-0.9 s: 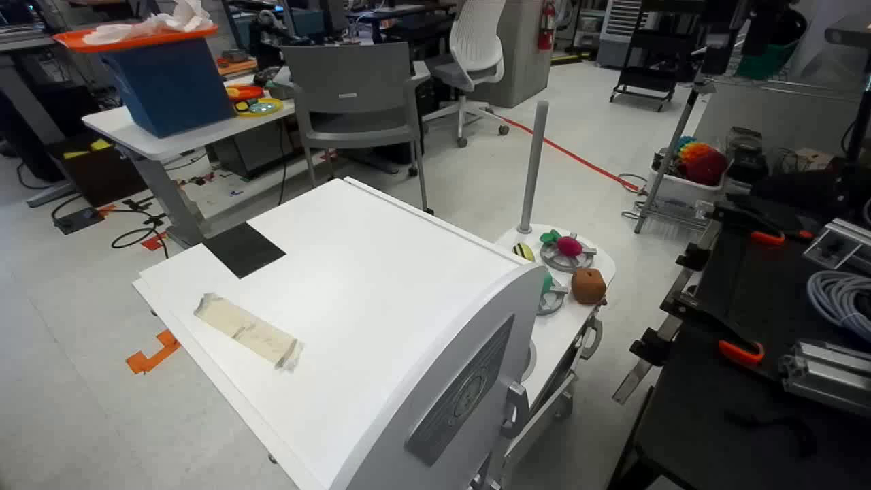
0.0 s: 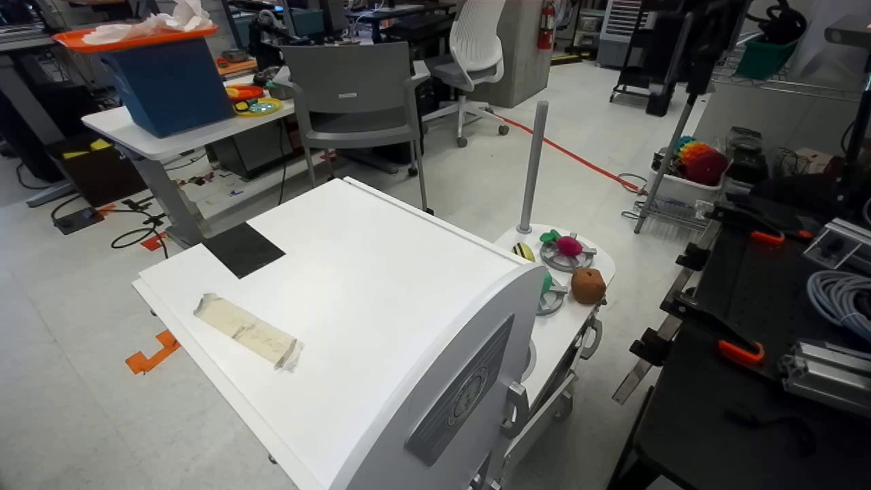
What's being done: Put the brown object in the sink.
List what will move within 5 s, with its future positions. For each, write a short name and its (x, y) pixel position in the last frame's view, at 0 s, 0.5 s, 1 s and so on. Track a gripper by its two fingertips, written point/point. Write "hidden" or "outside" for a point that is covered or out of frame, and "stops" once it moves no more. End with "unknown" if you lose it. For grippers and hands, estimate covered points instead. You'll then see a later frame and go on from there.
brown plush toy: (588, 286) (588, 286) (588, 286) (590, 287) (587, 286) (574, 284) (559, 287) (539, 309) hidden hidden hidden
gripper: (694, 93)/(658, 113) (630, 182)/(598, 205) (603, 234)/(575, 258) (603, 266)/(578, 292) (595, 273)/(580, 289) (576, 274)/(569, 281) (561, 277)/(555, 284) (538, 300)/(532, 308) (503, 333)/(497, 342) (506, 331)/(492, 352) (513, 322)/(494, 353)

